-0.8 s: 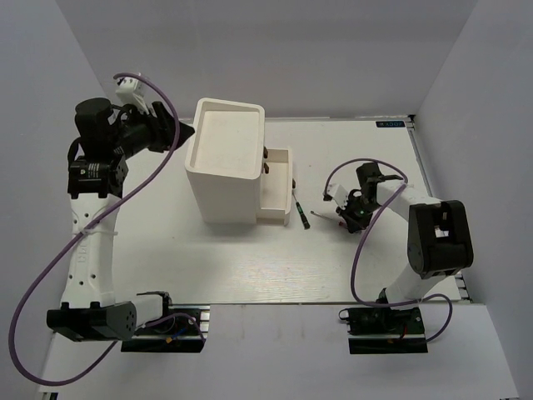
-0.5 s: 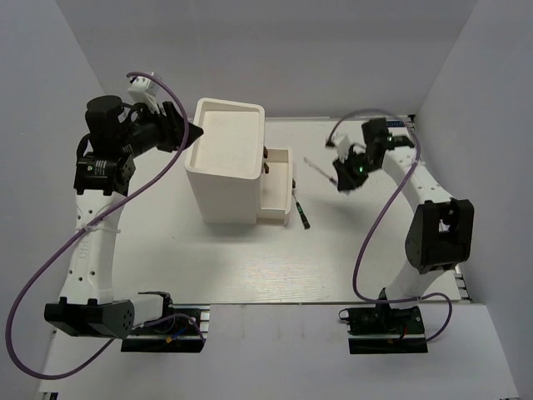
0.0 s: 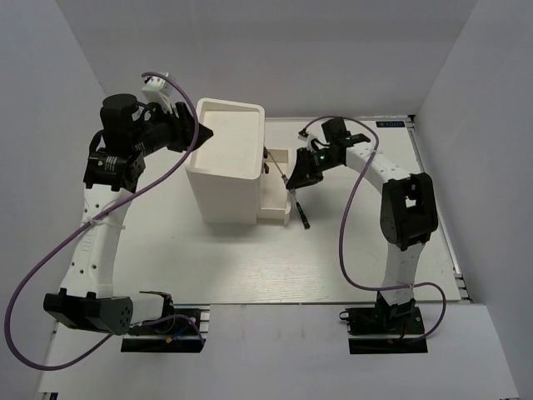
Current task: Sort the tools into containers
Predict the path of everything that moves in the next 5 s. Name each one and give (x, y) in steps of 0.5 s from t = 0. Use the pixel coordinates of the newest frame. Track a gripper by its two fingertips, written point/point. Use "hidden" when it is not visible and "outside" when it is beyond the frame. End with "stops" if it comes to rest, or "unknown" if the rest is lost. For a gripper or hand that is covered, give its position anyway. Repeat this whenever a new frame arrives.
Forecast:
long thin screwdriver: (281, 173) (266, 184) hidden hidden hidden hidden hidden hidden hidden hidden hidden
black and green screwdriver: (301, 212) (301, 212) (301, 212) (301, 212) (298, 211) (304, 211) (301, 175) (278, 174) (265, 180) (265, 180) hidden
white drawer with brown handle: (267, 186) (267, 186) (267, 186) (267, 186) (266, 186) (265, 186) (265, 186) (266, 186) (267, 186) (260, 186) (241, 186)
robot's left gripper: (200, 129)/(212, 131) (207, 129)/(219, 131) (211, 130)/(222, 132) (211, 133)/(224, 135) (207, 137)/(221, 139) (205, 137)/(219, 139) (177, 152)/(196, 148) (156, 158)/(175, 150) (169, 157)/(170, 157) (189, 163)/(190, 162) (194, 161)/(195, 161)
robot's right gripper: (288, 187)/(290, 187) (279, 178)/(284, 180) (312, 197)/(314, 196) (305, 218)/(314, 212) (297, 217)/(307, 213) (306, 215)/(306, 215) (307, 182)/(309, 181) (276, 178)/(284, 177) (297, 162)/(297, 162) (290, 188)/(290, 188) (267, 182)/(267, 182)

